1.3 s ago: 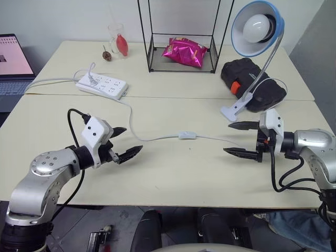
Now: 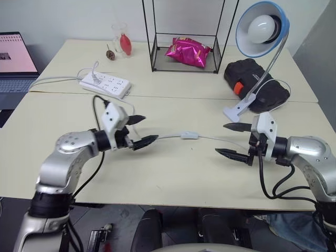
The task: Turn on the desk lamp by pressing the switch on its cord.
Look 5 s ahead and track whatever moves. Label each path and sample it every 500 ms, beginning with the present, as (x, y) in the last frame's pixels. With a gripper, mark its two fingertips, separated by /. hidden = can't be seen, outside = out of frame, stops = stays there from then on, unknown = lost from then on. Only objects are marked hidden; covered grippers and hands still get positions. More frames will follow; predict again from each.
white inline cord switch: (188, 135) (188, 135) (188, 135) (189, 135) (190, 128) (190, 120) stops
left gripper: (146, 118)/(159, 136) (169, 124)/(178, 141) (181, 130)/(186, 143) (184, 132)/(187, 140) (185, 126)/(189, 133) (185, 118)/(190, 126) stops
right gripper: (223, 125)/(215, 149) (226, 133)/(214, 154) (227, 137)/(214, 158) (227, 139)/(213, 160) (213, 141)/(197, 150) (197, 131)/(189, 129) (191, 122)/(189, 117) (189, 121)/(187, 114) (188, 123)/(186, 117) (188, 123)/(186, 117) (188, 122)/(185, 112)

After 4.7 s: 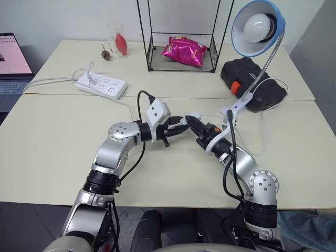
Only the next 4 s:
white inline cord switch: (191, 118) (191, 119) (191, 119) (192, 118) (192, 118) (192, 117) (185, 132) stops
left gripper: (185, 118)/(190, 125) (185, 118)/(191, 125) (185, 118)/(191, 126) (186, 118)/(191, 125) (186, 117)/(191, 125) (186, 116)/(191, 124) (180, 130)/(183, 138) (182, 133)/(186, 142) (179, 128)/(186, 145)
right gripper: (188, 123)/(185, 115) (188, 121)/(185, 110) (188, 121)/(184, 113) (188, 121)/(186, 116) (188, 121)/(186, 115) (187, 121)/(182, 112) (214, 141)/(201, 162) (213, 132)/(203, 156) (216, 124)/(205, 149)

